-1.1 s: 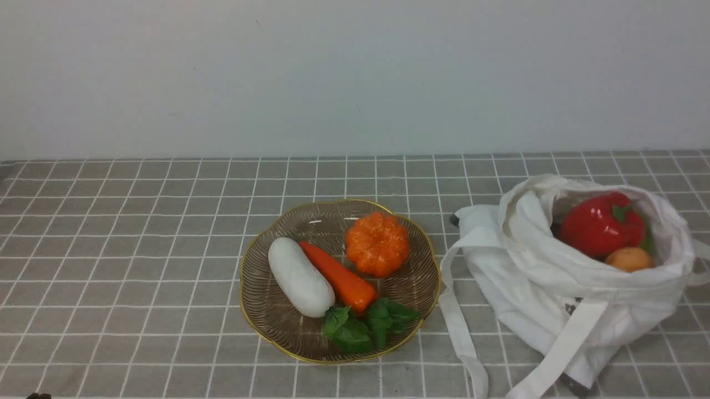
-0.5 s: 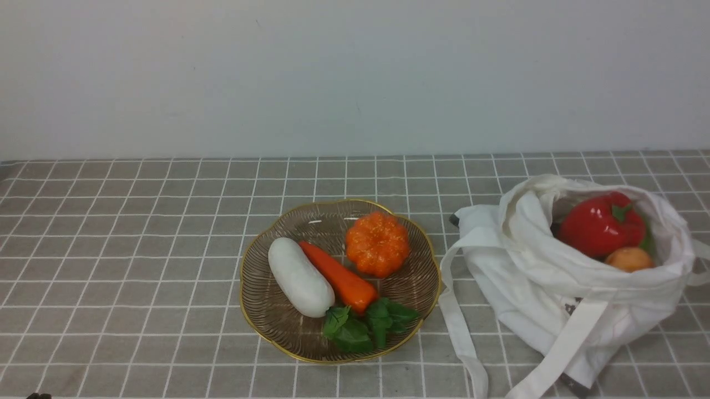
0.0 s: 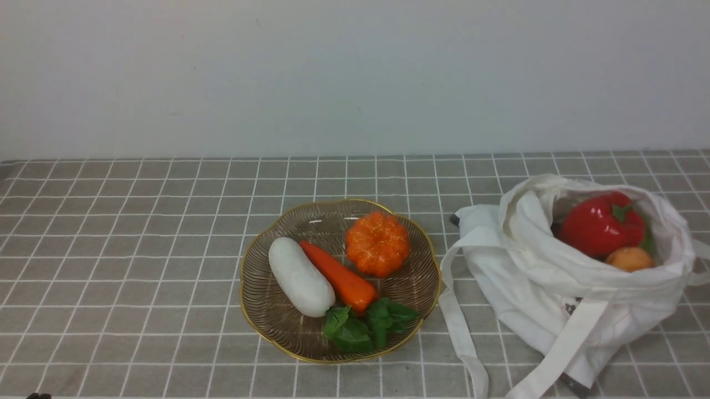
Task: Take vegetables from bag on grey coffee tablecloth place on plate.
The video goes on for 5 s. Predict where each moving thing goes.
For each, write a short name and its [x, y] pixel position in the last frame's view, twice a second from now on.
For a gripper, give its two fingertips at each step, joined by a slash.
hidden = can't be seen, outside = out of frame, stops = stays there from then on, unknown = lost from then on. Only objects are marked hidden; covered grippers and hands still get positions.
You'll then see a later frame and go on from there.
red bell pepper: [602, 226] [602, 226] [602, 226] [602, 226] [602, 226] [602, 226] [601, 216] [600, 206] [598, 196] [580, 165] [533, 177]
robot's right gripper: outside outside outside outside [640, 201]/[695, 205] [585, 212]/[644, 211] [583, 225]/[643, 220] [577, 233]/[627, 229] [619, 185]/[622, 185] [619, 181]/[622, 181] [489, 152]/[491, 151]

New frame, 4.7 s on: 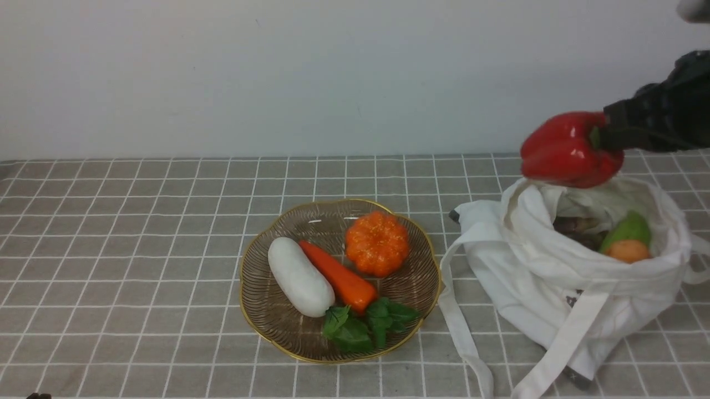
red bell pepper: [571, 150] [499, 202] [427, 254] [384, 286] stops
carrot with green leaves: [355, 297] [349, 300] [344, 302] stops
robot's right gripper: [608, 139]/[610, 139] [402, 203]/[404, 202] [369, 251]/[397, 239] [469, 115]/[502, 102] outside outside outside outside outside outside outside

